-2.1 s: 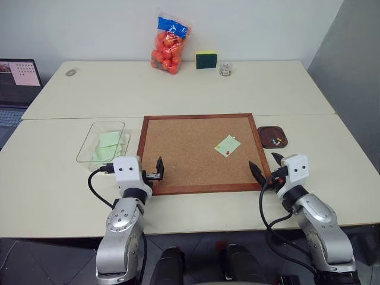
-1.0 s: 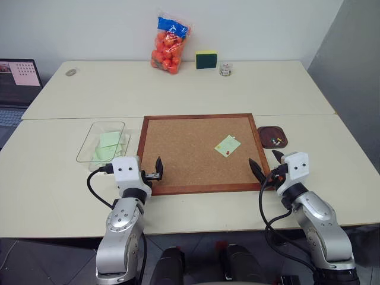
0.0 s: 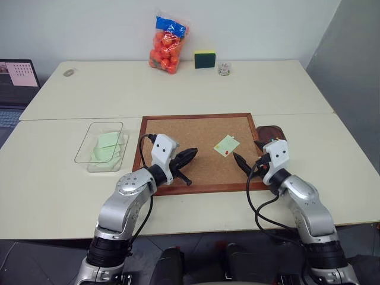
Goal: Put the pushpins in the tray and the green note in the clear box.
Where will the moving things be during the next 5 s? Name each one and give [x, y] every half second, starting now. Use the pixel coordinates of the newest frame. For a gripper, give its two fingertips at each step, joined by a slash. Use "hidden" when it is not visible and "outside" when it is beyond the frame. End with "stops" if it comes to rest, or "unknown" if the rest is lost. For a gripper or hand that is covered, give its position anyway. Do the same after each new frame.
white pushpin: [233, 138] [234, 138] [233, 138] hidden hidden hidden hidden hidden hidden [267, 135] [267, 135]
left gripper: [196, 148]/[198, 150] [201, 159]/[203, 161] stops
right gripper: [233, 152]/[254, 141] [224, 144]/[243, 134] [223, 141]/[238, 133] [226, 138]/[233, 134] [229, 134]/[231, 133] [236, 128]/[238, 126] [266, 128]/[270, 128] [260, 129]/[272, 126] [242, 136]/[258, 127] [218, 154]/[231, 142] [220, 152]/[224, 147]

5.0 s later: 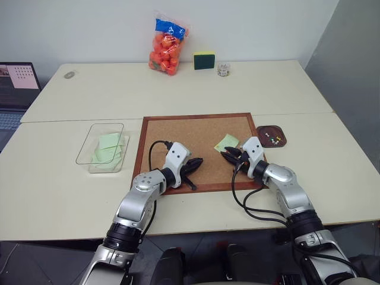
red pushpin: [226, 151] hidden hidden hidden hidden hidden hidden [265, 138] stops
right gripper: [220, 152]/[224, 147] [223, 150]/[224, 148] [229, 137]/[230, 135] [250, 131]/[252, 129] [265, 131]/[271, 129] [262, 131]/[275, 128] [221, 137]/[237, 125] [210, 150]/[224, 138] [207, 150]/[218, 141] [214, 144]/[216, 142] [215, 142]/[217, 140]

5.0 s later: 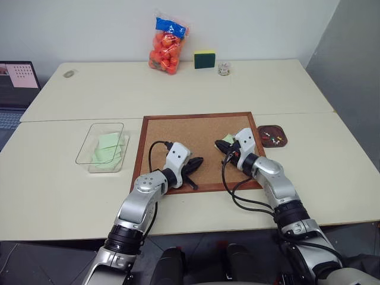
green note: [227, 144] [226, 142] [229, 143] [224, 135] [223, 134] [221, 135] [219, 137] [217, 136] [215, 135] [215, 133] [218, 139]
left gripper: [202, 157]/[204, 159] [202, 157]/[204, 159] [213, 156]/[215, 159] [212, 141]/[225, 147] [211, 138]/[224, 145] [213, 136]/[220, 140] [214, 133]/[216, 134] [213, 131]/[215, 132] [212, 128]/[213, 129] [211, 129]/[213, 130] [215, 134]/[216, 135]
right gripper: [215, 142]/[217, 140] [217, 133]/[219, 131] [227, 130]/[229, 128] [222, 121]/[223, 119] [220, 120]/[222, 117] [218, 120]/[220, 118] [216, 121]/[217, 119] [216, 121]/[218, 119] [217, 122]/[218, 120] [232, 123]/[234, 121] [257, 124]/[259, 122]

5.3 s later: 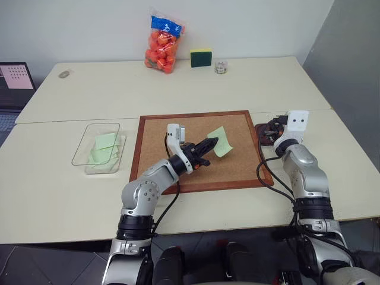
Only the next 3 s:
green note: [220, 142] [202, 138] [181, 132] [140, 131] [110, 133] [107, 144] [107, 145]
left gripper: [217, 137]/[218, 138] [199, 133]/[201, 134] [178, 128]/[180, 129] [136, 126]/[138, 126] [106, 127]/[108, 127] [87, 128]/[102, 125] [81, 129]/[118, 122]
right gripper: [271, 124]/[274, 123] [252, 128]/[261, 122] [229, 133]/[244, 121] [211, 139]/[229, 123] [205, 138]/[223, 121] [204, 139]/[221, 121] [202, 145]/[217, 125]

